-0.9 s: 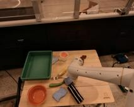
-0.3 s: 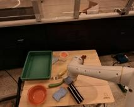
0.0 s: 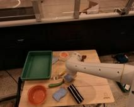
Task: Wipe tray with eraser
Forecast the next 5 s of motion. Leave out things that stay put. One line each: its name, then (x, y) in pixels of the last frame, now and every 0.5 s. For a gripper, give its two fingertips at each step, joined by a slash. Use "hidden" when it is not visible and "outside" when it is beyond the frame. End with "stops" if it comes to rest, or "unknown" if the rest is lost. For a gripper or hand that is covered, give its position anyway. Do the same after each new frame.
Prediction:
blue sponge eraser: (68, 78) (65, 74) (58, 71) (55, 71) (51, 71) (48, 71) (44, 70) (40, 70) (39, 71) (41, 71) (42, 71)
robot's right gripper: (70, 76)/(69, 75) (67, 72)/(66, 71) (59, 68)/(58, 68) (52, 66)/(51, 65) (45, 65)/(44, 65) (40, 68)/(39, 67) (40, 67)/(38, 67) (39, 68)/(38, 68) (39, 69)/(38, 68) (40, 71)/(39, 71) (42, 68)/(41, 68)

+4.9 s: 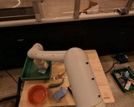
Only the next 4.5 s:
blue sponge eraser: (42, 71) (40, 70) (40, 72) (41, 70) (38, 71) (37, 71) (37, 71) (37, 70) (39, 71) (40, 71)
robot's right gripper: (42, 69)/(41, 69) (39, 68)/(38, 68) (39, 71)/(38, 70) (41, 68)/(41, 68) (37, 69)/(36, 69) (40, 69)/(39, 69) (39, 68)/(38, 68) (36, 69)/(35, 69) (40, 69)/(39, 69) (40, 69)/(39, 69)

